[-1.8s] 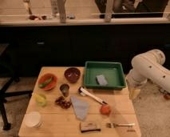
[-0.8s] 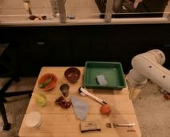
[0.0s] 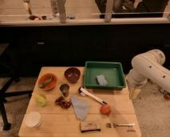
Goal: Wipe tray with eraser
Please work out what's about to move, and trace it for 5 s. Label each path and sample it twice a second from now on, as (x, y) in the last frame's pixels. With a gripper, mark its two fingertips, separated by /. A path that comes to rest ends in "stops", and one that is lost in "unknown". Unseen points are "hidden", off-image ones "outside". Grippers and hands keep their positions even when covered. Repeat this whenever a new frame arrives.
wooden whiteboard eraser: (90, 127) (90, 127) (90, 127) (90, 127) (90, 127) (90, 127) (90, 127) (90, 127) (90, 127) (91, 126) (93, 124)
robot's right gripper: (130, 99)/(125, 79) (129, 99)/(125, 80) (126, 107)/(122, 87) (116, 121)/(111, 99) (109, 129)/(104, 106) (111, 127)/(106, 105) outside/(101, 114) outside/(91, 119) outside/(87, 118) (92, 130)/(89, 118) (95, 123)/(95, 122)

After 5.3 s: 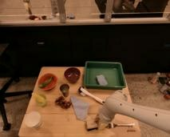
wooden whiteboard eraser: (96, 124) (90, 117) (85, 110) (80, 102) (80, 100) (80, 89) (82, 80) (87, 76) (88, 76) (89, 71) (94, 68)
robot's right gripper: (96, 123)/(96, 122) (92, 116)/(92, 115) (82, 104)/(82, 102) (80, 102)/(80, 100) (81, 100)/(80, 99) (80, 88)/(80, 87) (82, 79)/(82, 78) (89, 76)/(88, 75) (88, 76)/(88, 75) (89, 71)/(89, 70) (95, 68)/(95, 68)

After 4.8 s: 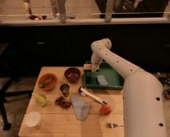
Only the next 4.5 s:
wooden whiteboard eraser: (91, 67) (98, 69) (96, 74) (92, 72) (89, 72) (93, 71) (97, 71) (97, 71) (99, 71) (100, 71)
green plastic tray: (104, 75) (104, 75) (104, 75) (102, 75) (99, 75) stops
blue-gray sponge: (102, 80) (102, 80) (102, 80) (98, 80) (94, 79) (94, 79) (95, 79) (95, 79) (95, 80) (96, 80)
robot's right gripper: (92, 68)/(92, 67) (99, 70)/(99, 69) (97, 75)/(97, 74) (91, 72)/(91, 71) (90, 73)/(90, 72) (100, 73)/(100, 72) (100, 72)/(100, 71) (94, 73)/(95, 73) (102, 73)/(102, 73) (104, 73)/(104, 72)

